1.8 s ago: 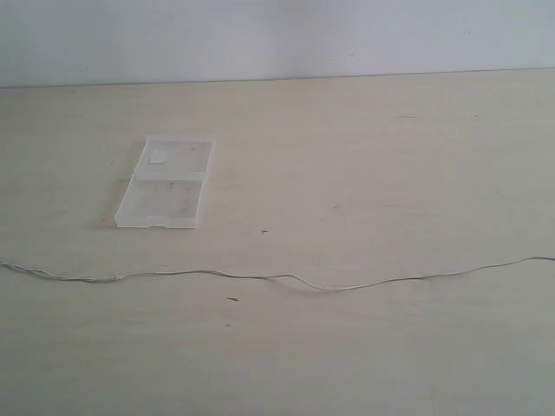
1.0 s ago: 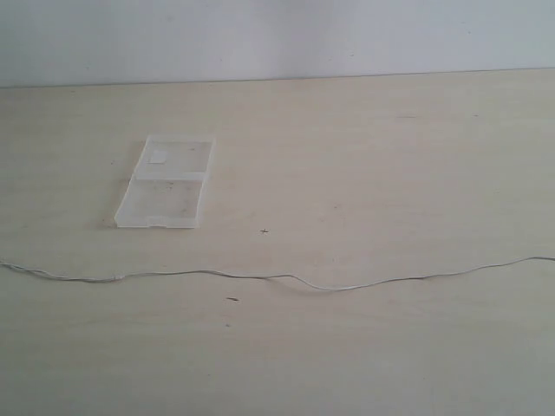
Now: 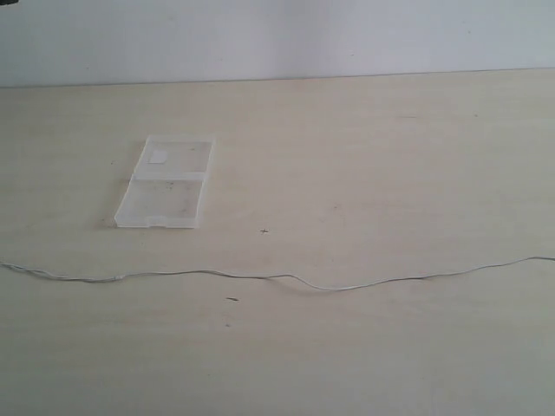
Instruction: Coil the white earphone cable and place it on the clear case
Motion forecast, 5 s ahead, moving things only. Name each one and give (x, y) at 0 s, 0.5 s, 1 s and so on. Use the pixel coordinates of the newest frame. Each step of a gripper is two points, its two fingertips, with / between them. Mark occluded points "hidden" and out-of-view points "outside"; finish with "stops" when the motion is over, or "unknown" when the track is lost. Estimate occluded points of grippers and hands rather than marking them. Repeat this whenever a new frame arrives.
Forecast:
white earphone cable: (265, 277) (265, 277) (265, 277) (265, 277) (265, 277) (265, 277) (265, 277) (265, 278) (257, 212) (248, 162) (303, 162)
robot's left gripper: outside (162, 86)/(162, 87) (270, 188)/(266, 223) (287, 236)/(284, 276) (288, 260)/(285, 299) (287, 266)/(285, 305) (286, 271)/(284, 309) (281, 289)/(281, 290) (320, 136)/(320, 138) outside outside

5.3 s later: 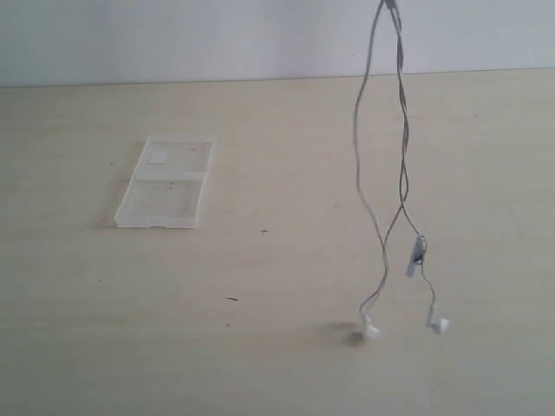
white earphone cable: (393, 178) (304, 192) (314, 171) (358, 194) (372, 187) (380, 182) (365, 182) (368, 178) stops
robot's right gripper: outside outside outside outside outside (535, 111)/outside (397, 131)/(446, 100) (407, 121)/(458, 79) (352, 84)/(399, 46) (350, 93)/(388, 58) (355, 88)/(383, 62)

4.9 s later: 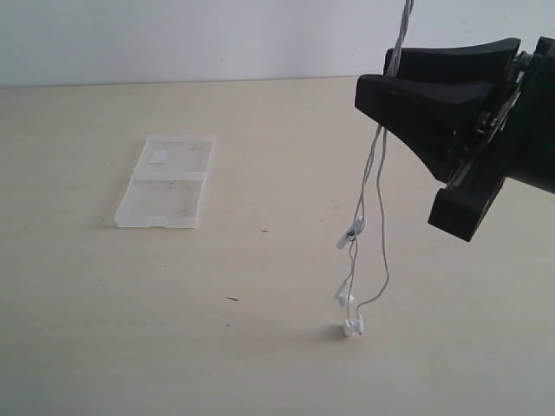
white earphone cable: (369, 178) (367, 178) (369, 178) (373, 191) (383, 191) (386, 186) (382, 161) (365, 131) (343, 130) (345, 130) (347, 127)
robot's left gripper: outside outside outside outside outside outside outside (241, 73)/(242, 73) (244, 145)/(245, 145) (263, 175)/(263, 175) (269, 209)/(273, 216)
robot's right gripper: (354, 89)/(383, 61) (355, 76)/(382, 51) (370, 74)/(371, 73) (360, 114)/(361, 112) (374, 118)/(375, 117) (378, 103)/(380, 102) (388, 21)/(389, 20) (384, 10)/(386, 9) outside outside outside

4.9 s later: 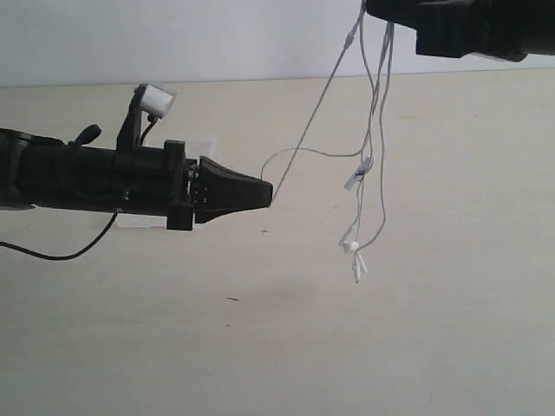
white earphone cable: (347, 130) (347, 117) (345, 117) (343, 121) (358, 121) (380, 121) (357, 143) (380, 130) (342, 135) (353, 100) (344, 154)
robot's left gripper: (272, 198)/(273, 200) (262, 216)/(272, 238) (253, 171)/(256, 202) (220, 83)/(232, 128) (212, 58)/(225, 105) (205, 47)/(224, 91) (209, 45)/(226, 90) (241, 52)/(263, 110) (252, 53)/(278, 106) (247, 55)/(275, 106) (246, 16)/(277, 68)
robot's right gripper: outside outside outside outside outside outside (403, 29)/(404, 28) (387, 29)/(388, 29) (371, 9)/(373, 8) outside (383, 24)/(385, 23)

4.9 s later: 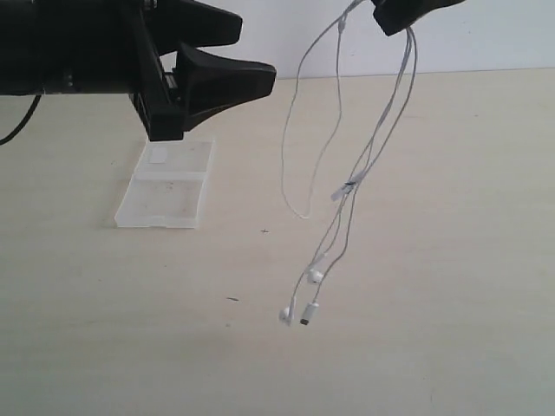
white earphone cable: (345, 154) (340, 153) (342, 146) (355, 126) (334, 147) (334, 151) (323, 150) (313, 148) (315, 142) (315, 139) (315, 136)
robot's left gripper: (242, 29)/(274, 80) (248, 0)/(282, 59) (287, 22)/(322, 87) (306, 42)/(343, 105) (320, 72)/(354, 134) (338, 82)/(373, 148) (322, 84)/(363, 144) (320, 123)/(360, 176) (332, 146)/(371, 191) (329, 154)/(368, 197) (317, 148)/(350, 187)
robot's right gripper: (382, 22)/(384, 21) (384, 24)/(385, 23) (374, 27)/(376, 26) (372, 29)/(373, 29) (344, 55)/(345, 55) (330, 33)/(332, 33) (323, 32)/(324, 32) (320, 30)/(322, 30) (319, 27)/(321, 26) (318, 25)/(320, 25) (323, 24)/(324, 24)

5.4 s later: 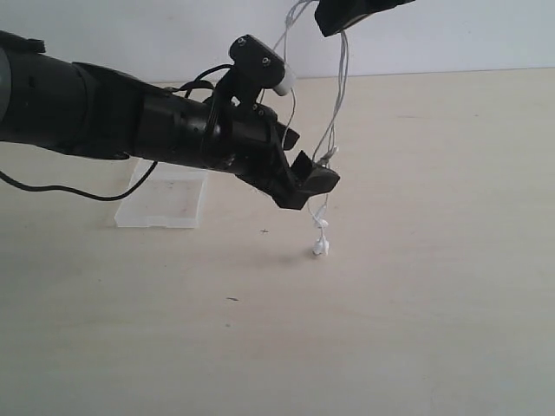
white earphone cable: (312, 130) (315, 128) (309, 120) (322, 100) (316, 99) (305, 104) (292, 110) (280, 119) (281, 123) (281, 126) (279, 127)
robot's left gripper: (299, 143)/(337, 183) (315, 129)/(354, 168) (339, 148)/(341, 150) (347, 131)/(348, 132) (340, 103)/(341, 105) (308, 94)/(309, 96) (316, 89)/(317, 91) (313, 99)/(314, 101) (311, 103)/(312, 105) (312, 101)/(313, 103) (316, 86)/(317, 88)
robot's right gripper: (323, 24)/(324, 24) (323, 23)/(324, 23) (322, 14)/(324, 13) outside (390, 40)/(391, 39) (400, 55)/(402, 54) (388, 80)/(390, 80) (351, 118)/(353, 117) (349, 131)/(350, 130) (337, 144)/(361, 128) (328, 138)/(379, 101)

